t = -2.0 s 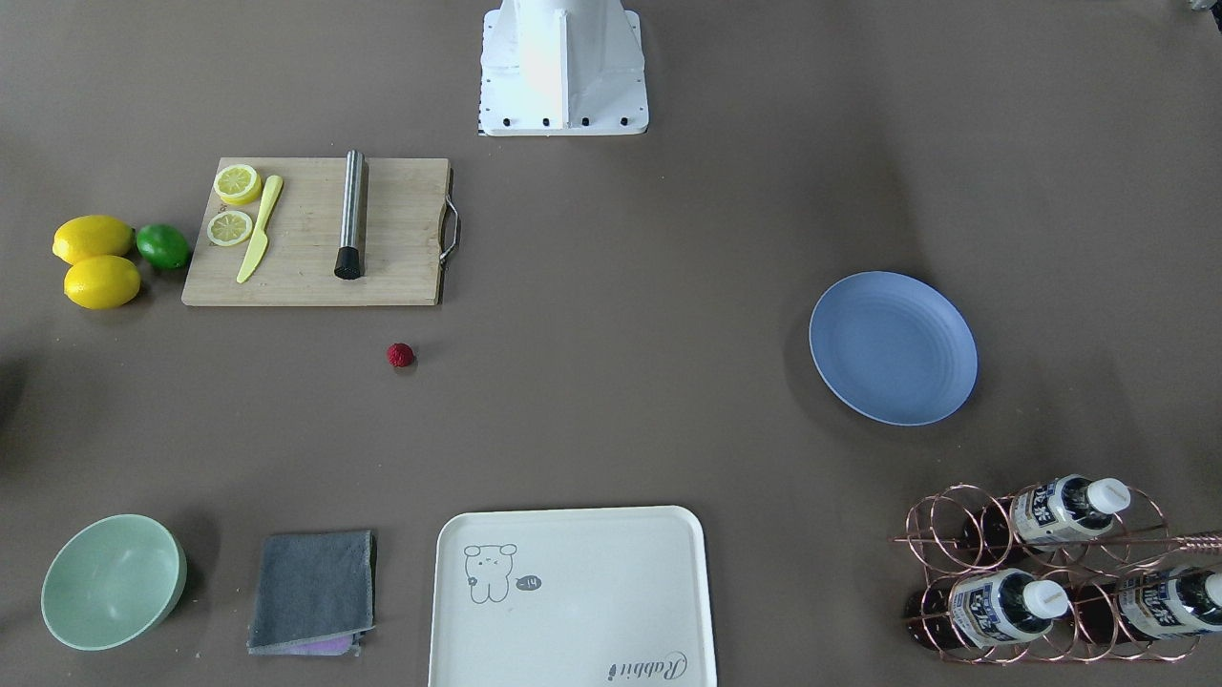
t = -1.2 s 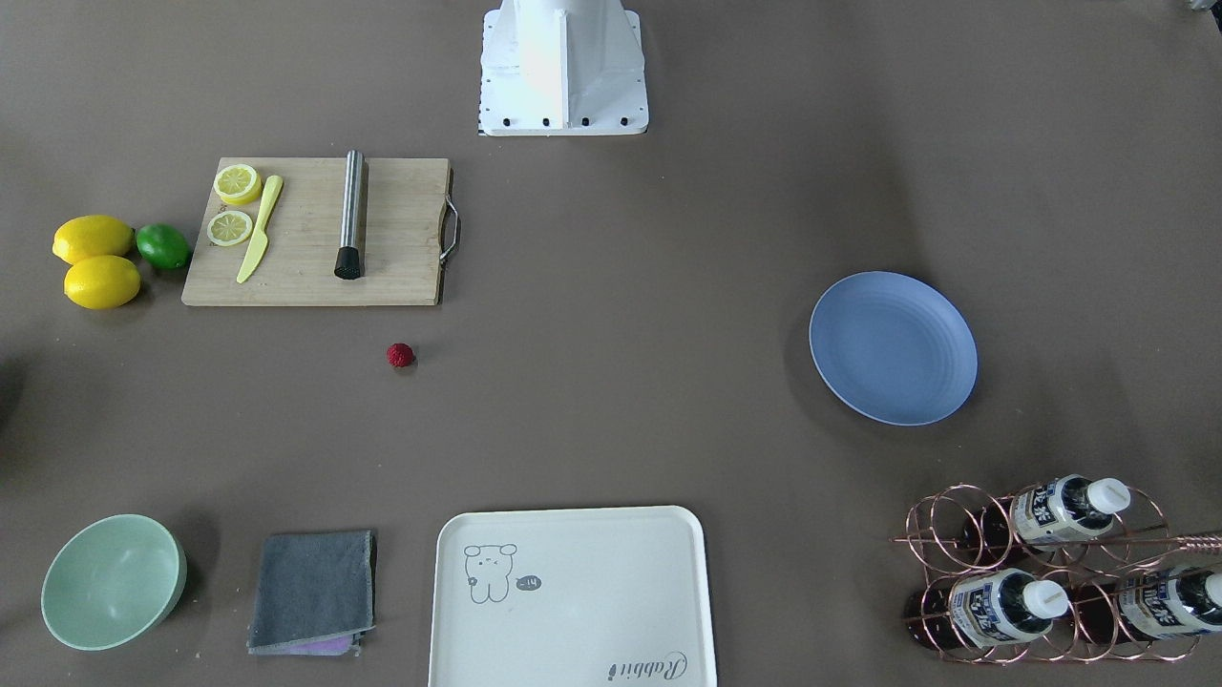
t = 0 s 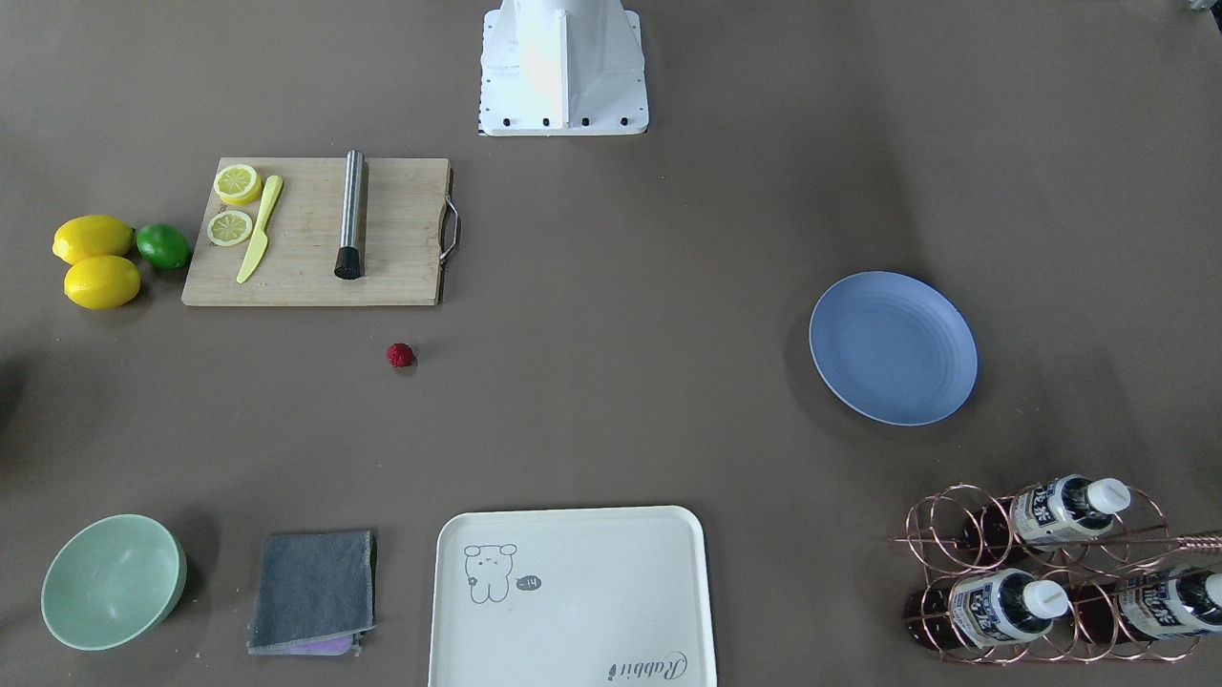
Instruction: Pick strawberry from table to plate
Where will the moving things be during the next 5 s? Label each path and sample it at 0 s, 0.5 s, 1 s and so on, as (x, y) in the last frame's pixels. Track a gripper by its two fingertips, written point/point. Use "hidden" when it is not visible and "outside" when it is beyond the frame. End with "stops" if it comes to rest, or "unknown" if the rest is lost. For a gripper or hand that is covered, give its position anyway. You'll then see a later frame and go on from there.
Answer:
blue plate: (894, 347) (894, 347) (894, 347) (894, 347) (894, 347) (894, 347) (894, 347) (894, 347) (881, 348) (851, 348) (821, 349)
robot's left gripper: outside outside outside outside outside/(1220, 288) (1156, 327)/(1092, 311) (1053, 345)/(995, 333) (991, 360)/(939, 349) (967, 362)/(931, 354) (952, 356)/(949, 355) (922, 355)/(919, 355)
robot's right gripper: outside outside outside outside outside outside (23, 337)/outside (104, 346)/(20, 355) stops

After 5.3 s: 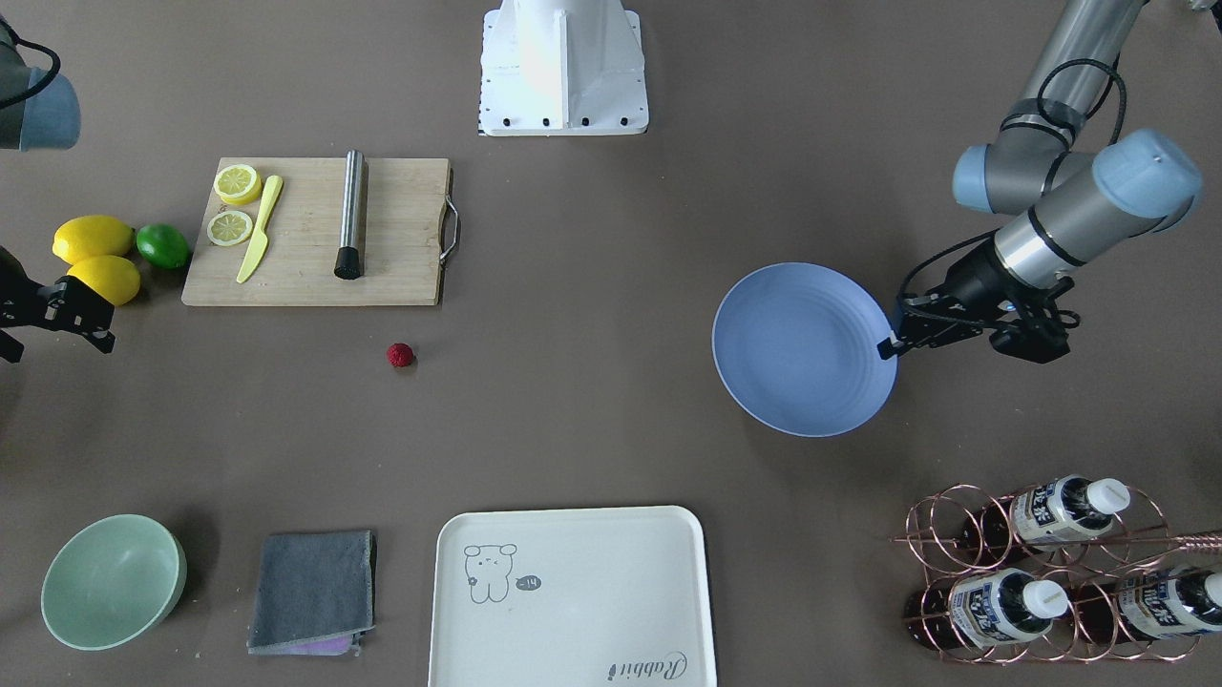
blue plate: (804, 349) (715, 348) (625, 348) (584, 349) stops
red strawberry: (401, 355) (401, 355) (401, 355) (401, 355) (401, 355) (401, 355) (401, 355) (401, 355) (401, 355) (404, 355) (427, 353)
robot's left gripper: (861, 352)/(859, 352) (736, 348)/(734, 348) (671, 343)/(669, 343) (662, 341)/(657, 340) (711, 347)/(666, 341) (780, 346)/(724, 336) (791, 338)/(736, 327) stops
robot's right gripper: (108, 347)/(23, 355) (108, 347)/(23, 356) (108, 351)/(22, 360) (120, 355)/(34, 365) (196, 359)/(115, 365) (353, 341)/(282, 344) (397, 343)/(334, 345) (418, 345)/(361, 345) (418, 353)/(371, 353) (419, 354)/(381, 354) (444, 352)/(420, 353)

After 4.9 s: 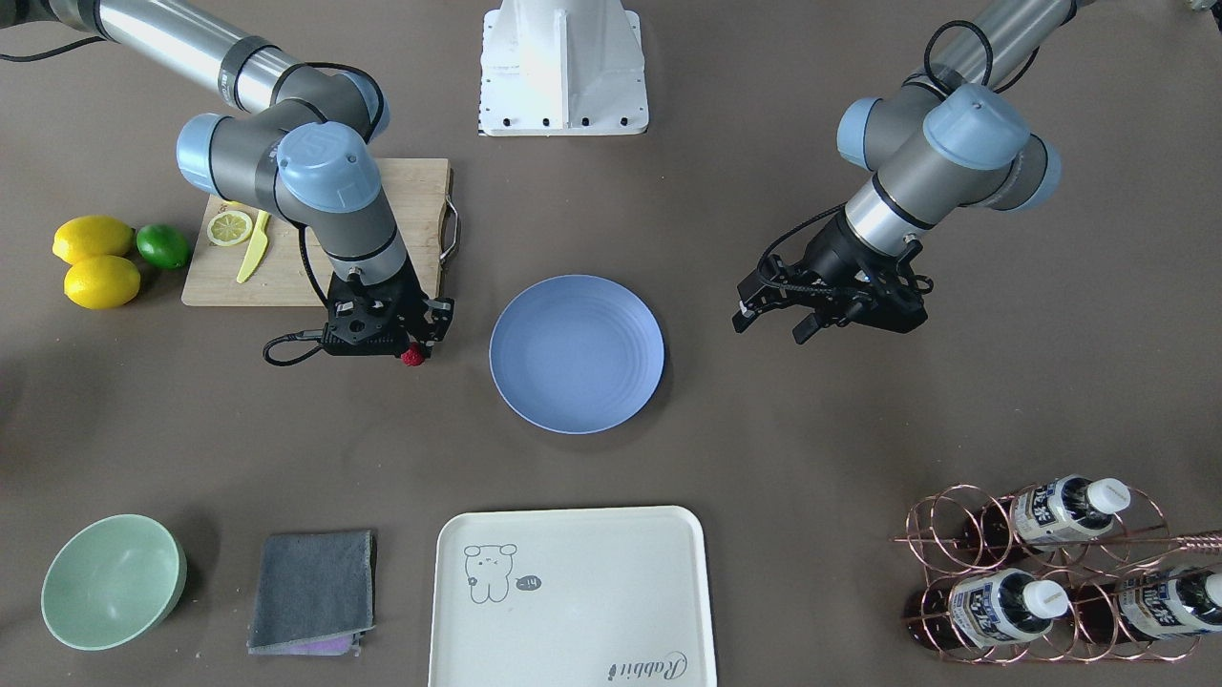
red strawberry: (412, 355) (473, 345) (522, 339) (563, 336) (572, 346) hidden hidden hidden hidden (575, 349) (575, 349)
robot's left gripper: (792, 337)/(736, 325) (827, 336)/(771, 326) (1007, 326)/(939, 318) outside/(1137, 305) outside/(1200, 288) outside/(1198, 284) outside/(1202, 284) outside outside outside outside
robot's right gripper: (433, 353)/(409, 354) (486, 345)/(462, 344) (549, 336)/(525, 335) (584, 337)/(560, 334) (586, 346)/(563, 344) (587, 353)/(563, 350) (599, 362)/(549, 359) (570, 385)/(498, 382) (400, 405)/(319, 410) (69, 415)/outside outside

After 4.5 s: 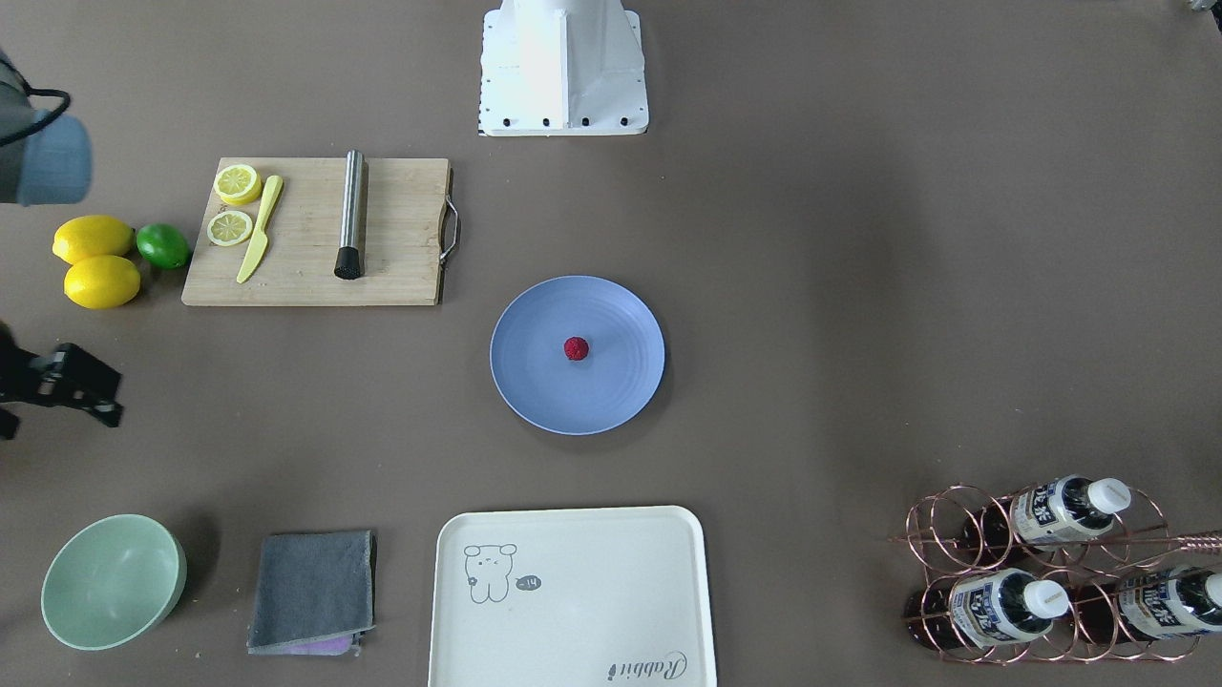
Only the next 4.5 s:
robot's right gripper: (89, 417)/outside outside outside outside outside stops

